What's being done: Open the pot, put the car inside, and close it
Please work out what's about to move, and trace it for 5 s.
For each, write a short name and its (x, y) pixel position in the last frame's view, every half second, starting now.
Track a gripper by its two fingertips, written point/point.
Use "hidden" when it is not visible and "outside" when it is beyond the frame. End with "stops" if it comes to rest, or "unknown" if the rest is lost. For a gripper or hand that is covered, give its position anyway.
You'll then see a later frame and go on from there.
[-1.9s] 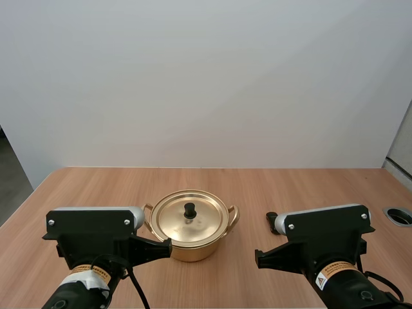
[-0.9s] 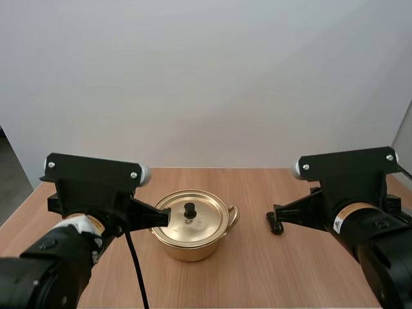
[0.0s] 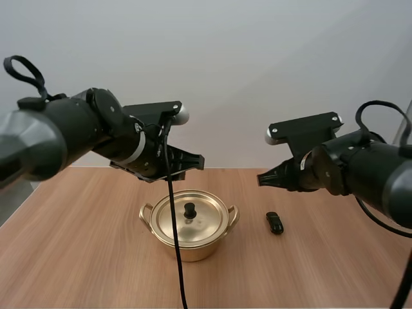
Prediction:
gold pot lid with black knob: (189, 218) (189, 218) (189, 218) (190, 219) (190, 191) (190, 144) (190, 98) (188, 61) (189, 11) (190, 2) (187, 14)
black toy car: (275, 223) (275, 223) (275, 223) (275, 223) (275, 223) (275, 223) (275, 223) (272, 207) (246, 181) (201, 208) (202, 218)
robot's left gripper: (169, 175)/(187, 175) (194, 187)/(214, 197) (188, 197)/(206, 209) (189, 205)/(204, 215) (191, 205)/(200, 210) (191, 152)/(201, 158) (188, 86)/(199, 92) (183, 46)/(196, 53) outside outside outside
robot's right gripper: (287, 177)/(301, 175) (274, 185)/(304, 178) (274, 185)/(304, 178) (274, 185)/(304, 178) (271, 201)/(298, 194) (265, 220)/(289, 213) (266, 227)/(284, 222) (270, 206)/(284, 203) (231, 176)/(244, 171) (189, 214)/(200, 206) (195, 208)/(210, 199)

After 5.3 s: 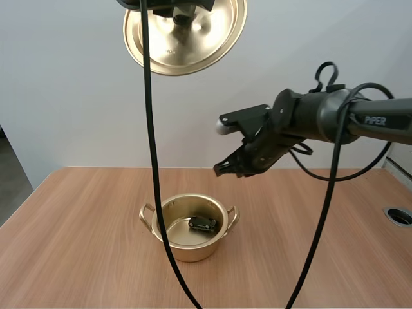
gold pot lid with black knob: (185, 21) (187, 111) (185, 185) (187, 206) (189, 215) (190, 219) stops
robot's left gripper: (176, 2)/(192, 7) (184, 97)/(196, 102) (185, 179)/(195, 184) (186, 196)/(195, 201) (188, 201)/(197, 205) (187, 188)/(196, 192) (181, 116)/(181, 116) (143, 106)/(143, 106) (133, 174)/(133, 174) (132, 189)/(132, 189) (136, 220)/(136, 220)
robot's right gripper: (237, 174)/(238, 174) (298, 150)/(298, 150) (296, 148)/(296, 148) (296, 147)/(296, 147) (296, 148)/(296, 148) (292, 144)/(292, 144) (266, 134)/(266, 134) (285, 116)/(285, 116) (296, 125)/(296, 125) (297, 145)/(297, 145) (308, 171)/(308, 171)

